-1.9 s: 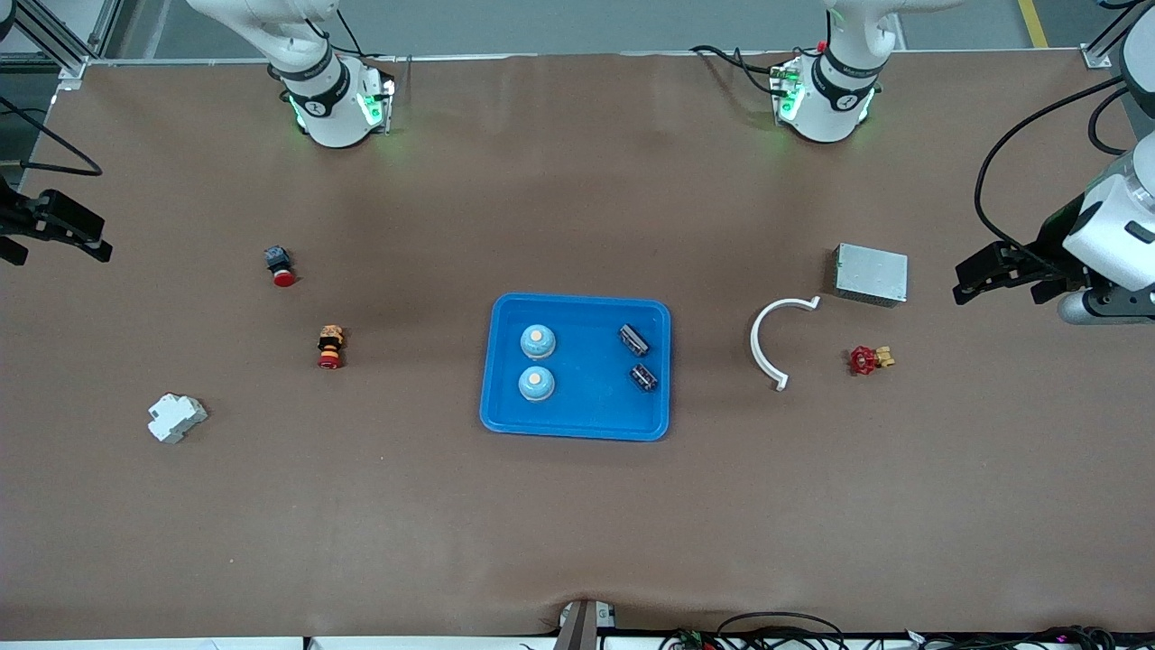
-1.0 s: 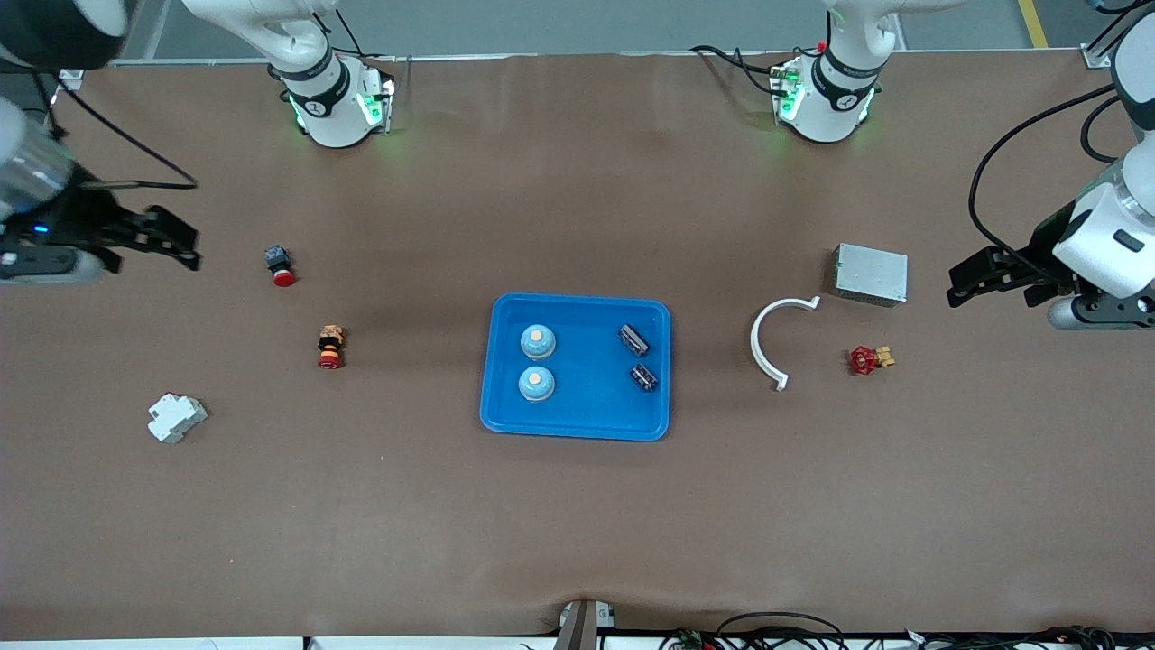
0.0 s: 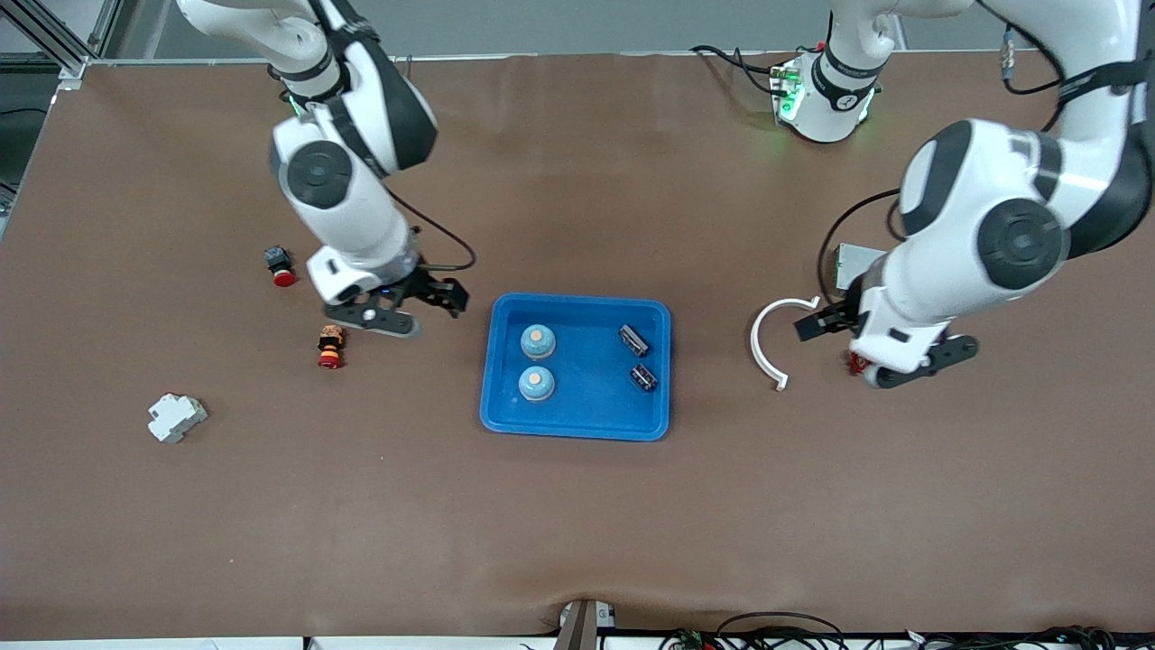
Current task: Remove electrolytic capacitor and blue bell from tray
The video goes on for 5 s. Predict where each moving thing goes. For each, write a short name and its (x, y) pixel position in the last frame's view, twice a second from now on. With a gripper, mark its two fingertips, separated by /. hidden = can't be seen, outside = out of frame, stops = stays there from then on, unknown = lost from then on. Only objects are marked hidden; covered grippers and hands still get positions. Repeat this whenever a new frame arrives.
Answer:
light blue bell: (538, 341) (538, 341) (538, 341) (538, 341) (538, 341) (538, 344) (538, 348) (510, 355) (410, 372) (283, 377) (245, 368)
robot's left gripper: (808, 329)/(864, 308) (718, 313)/(773, 294) (652, 335)/(699, 312) (635, 362)/(676, 333) (622, 368)/(659, 337) (620, 377)/(656, 345) (619, 380)/(654, 349) (618, 388)/(650, 355) (619, 397)/(650, 365) (616, 400)/(646, 368) (616, 397)/(642, 371)
robot's right gripper: (401, 302)/(453, 312) (461, 315)/(508, 327) (504, 322)/(548, 337) (506, 326)/(550, 341) (510, 328)/(553, 342) (521, 334)/(550, 344) (527, 338)/(555, 348) (501, 346)/(531, 355) (395, 365)/(429, 369) (261, 378)/(296, 376) (220, 370)/(252, 365)

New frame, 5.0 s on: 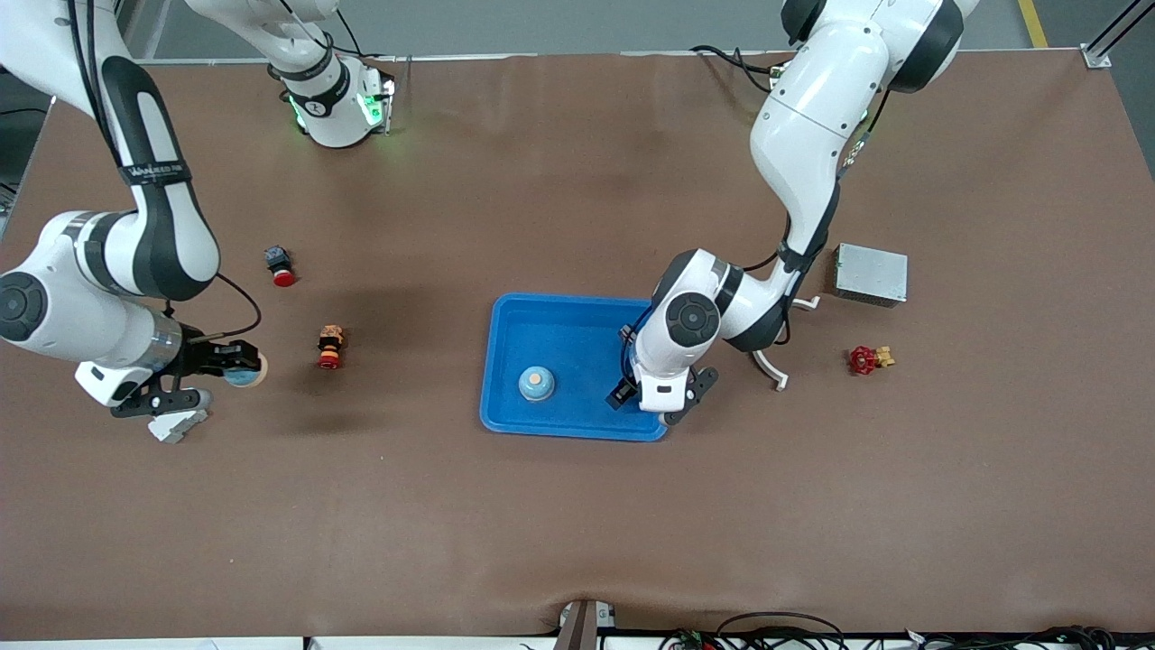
black electrolytic capacitor: hidden (624, 394) (623, 392) (647, 383) (730, 362) (809, 339) (805, 345) (800, 352) (802, 355) stops
robot's left gripper: (615, 398)/(643, 370) (621, 393)/(632, 381) (617, 398)/(628, 386) (642, 379)/(655, 366) (732, 355)/(749, 345) (815, 336)/(834, 330) (843, 346)/(861, 343) (803, 354)/(820, 352) (799, 357)/(816, 356) (798, 357)/(815, 356) (796, 360)/(826, 356)
robot's right gripper: (222, 370)/(255, 365) (220, 371)/(251, 366) (228, 374)/(259, 369) (241, 374)/(271, 369) (247, 375)/(276, 371) (235, 378)/(280, 371) (231, 382)/(279, 376) (335, 374)/(385, 377) (440, 348)/(489, 358) (486, 351)/(533, 366) (503, 365)/(547, 382)

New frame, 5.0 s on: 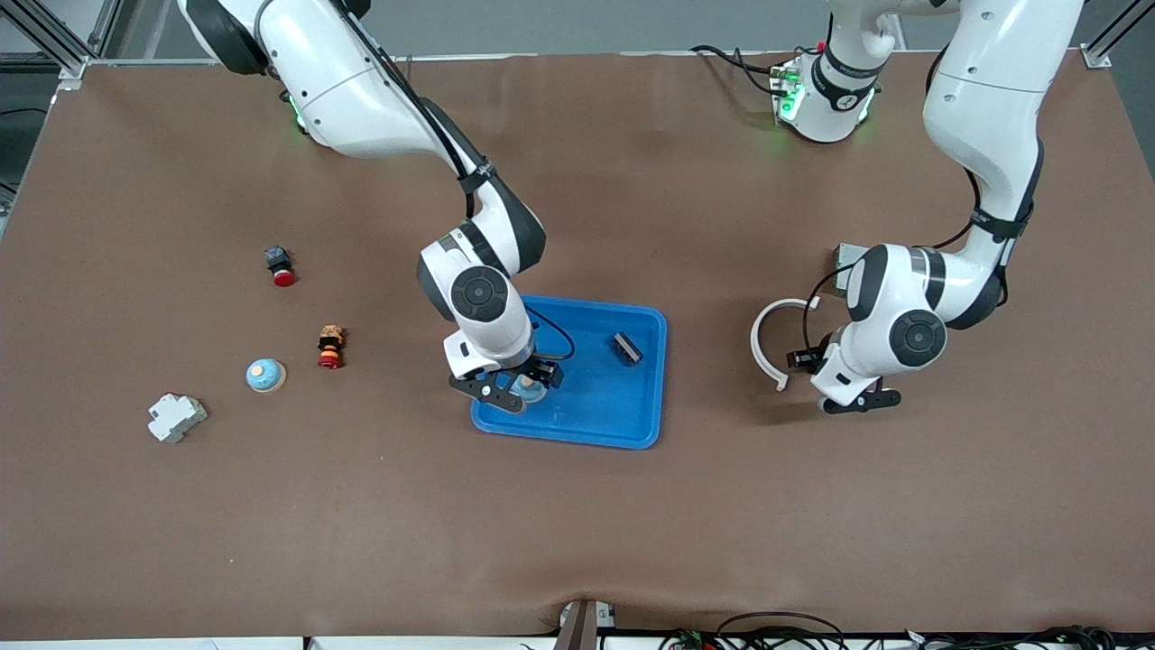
light blue bell: (529, 385) (529, 385) (527, 387) (524, 390) (488, 415) (418, 441) (333, 458) (268, 454) (241, 450) stops
black electrolytic capacitor: (626, 348) (626, 348) (626, 348) (626, 348) hidden hidden hidden hidden hidden hidden (621, 372)
robot's left gripper: (796, 360)/(828, 356) (791, 353)/(840, 341) (747, 351)/(796, 329) (658, 327)/(703, 296) (606, 356)/(641, 320) (615, 367)/(649, 335) (607, 366)/(640, 334) (606, 369)/(637, 336) (610, 366)/(633, 342) (616, 362)/(626, 351) (621, 370)/(632, 358)
robot's right gripper: (503, 366)/(547, 382) (506, 371)/(549, 388) (518, 375)/(547, 387) (518, 376)/(546, 388) (478, 402)/(510, 413) (402, 428)/(437, 434) (308, 453)/(343, 452) (252, 448)/(285, 443) (222, 446)/(254, 439) stops

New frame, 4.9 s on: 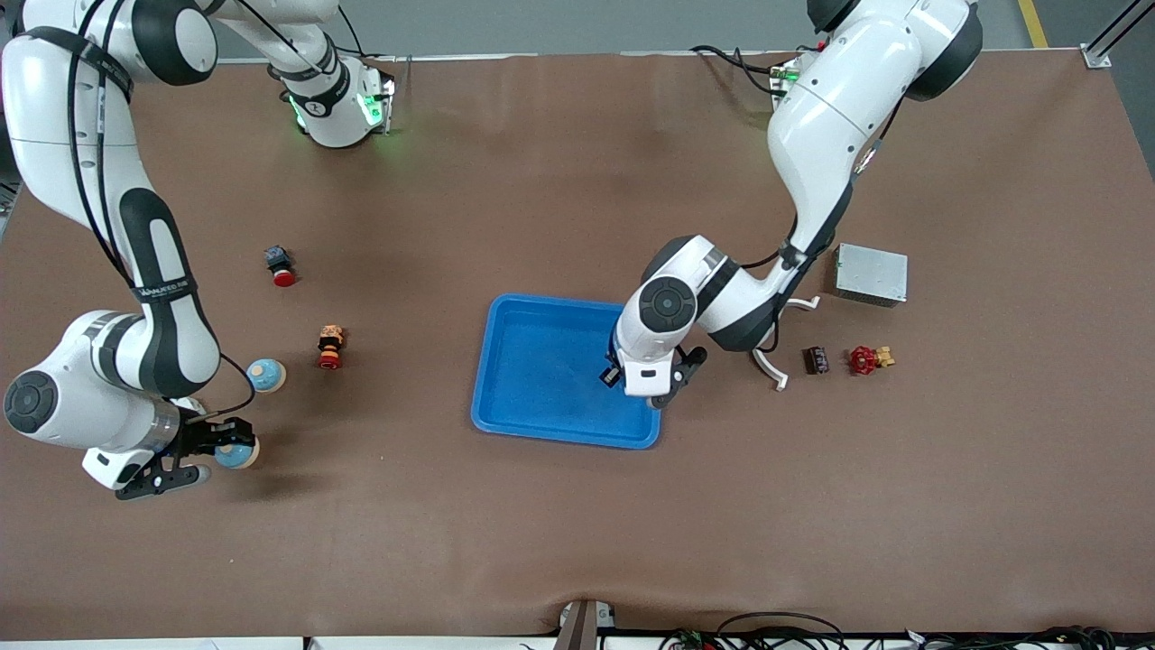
black electrolytic capacitor: (614, 374) (647, 366) (781, 339) (906, 319) (968, 337) (953, 352) (930, 361) stops
robot's left gripper: (616, 370)/(627, 358) (655, 359)/(668, 348) (771, 324)/(788, 318) (900, 318)/(918, 316) (958, 342)/(977, 342) (945, 356)/(963, 356) (922, 363)/(939, 363) (916, 367)/(933, 367) (910, 369)/(930, 369) (909, 371)/(957, 370) (964, 360)/(1016, 363)
robot's right gripper: (219, 449)/(250, 441) (223, 448)/(253, 440) (222, 448)/(253, 441) (219, 448)/(249, 440) (221, 448)/(251, 441) (221, 448)/(251, 441) (212, 451)/(257, 440) (211, 453)/(257, 442) (206, 454)/(253, 442) (193, 446)/(244, 436) (161, 421)/(219, 410)

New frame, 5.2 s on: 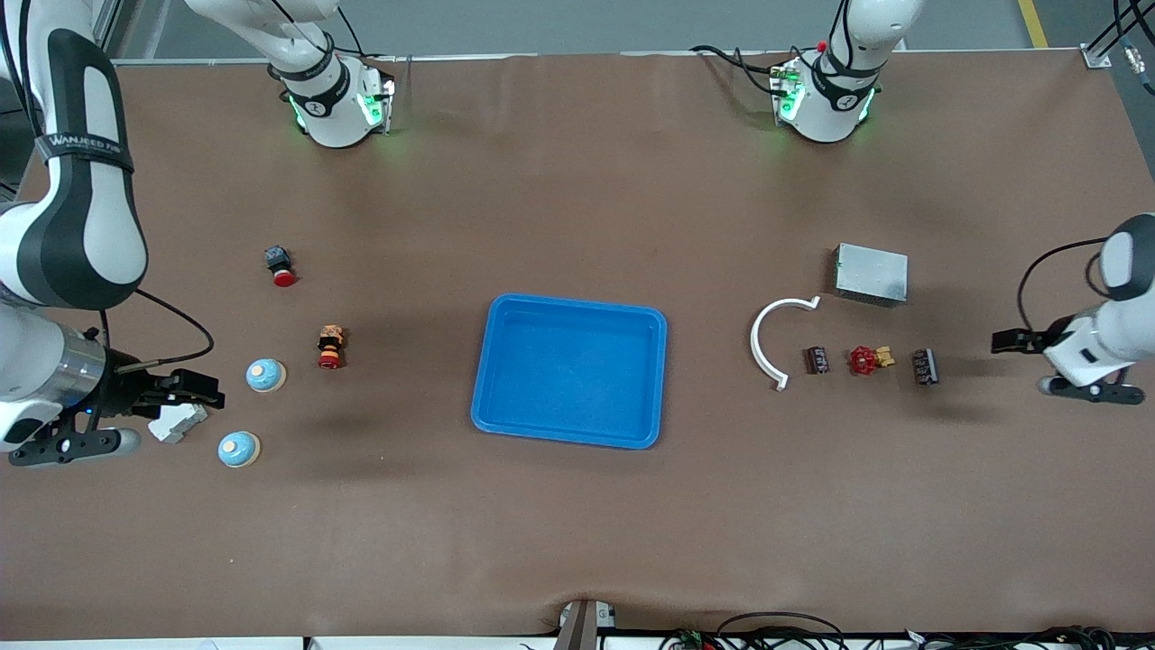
robot's left gripper: (994, 348)/(1047, 354) (1027, 335)/(1084, 342) (1043, 329)/(1102, 335) (1055, 314)/(1119, 320) (1013, 315)/(1079, 321) (993, 319)/(1060, 324) (979, 314)/(1049, 319) (969, 294)/(1043, 297) (969, 276)/(1039, 277) (968, 284)/(1037, 285) (975, 286)/(1045, 287)
robot's right gripper: (161, 412)/(220, 402) (168, 403)/(230, 397) (153, 384)/(218, 379) (153, 366)/(218, 361) (147, 351)/(213, 346) (104, 291)/(174, 294) (54, 287)/(124, 292) (37, 274)/(111, 276) (37, 265)/(110, 268) (45, 258)/(117, 260) (44, 259)/(117, 260)

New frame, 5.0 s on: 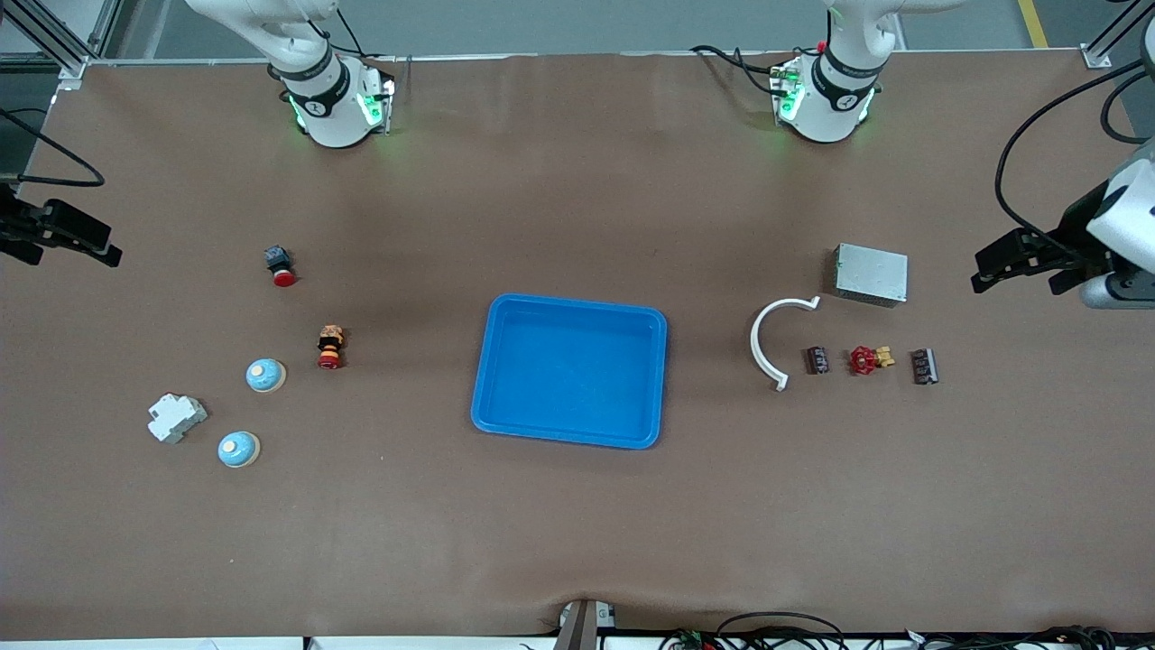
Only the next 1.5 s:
robot's left gripper: (977, 287)/(1048, 288) (956, 279)/(1027, 277) stops

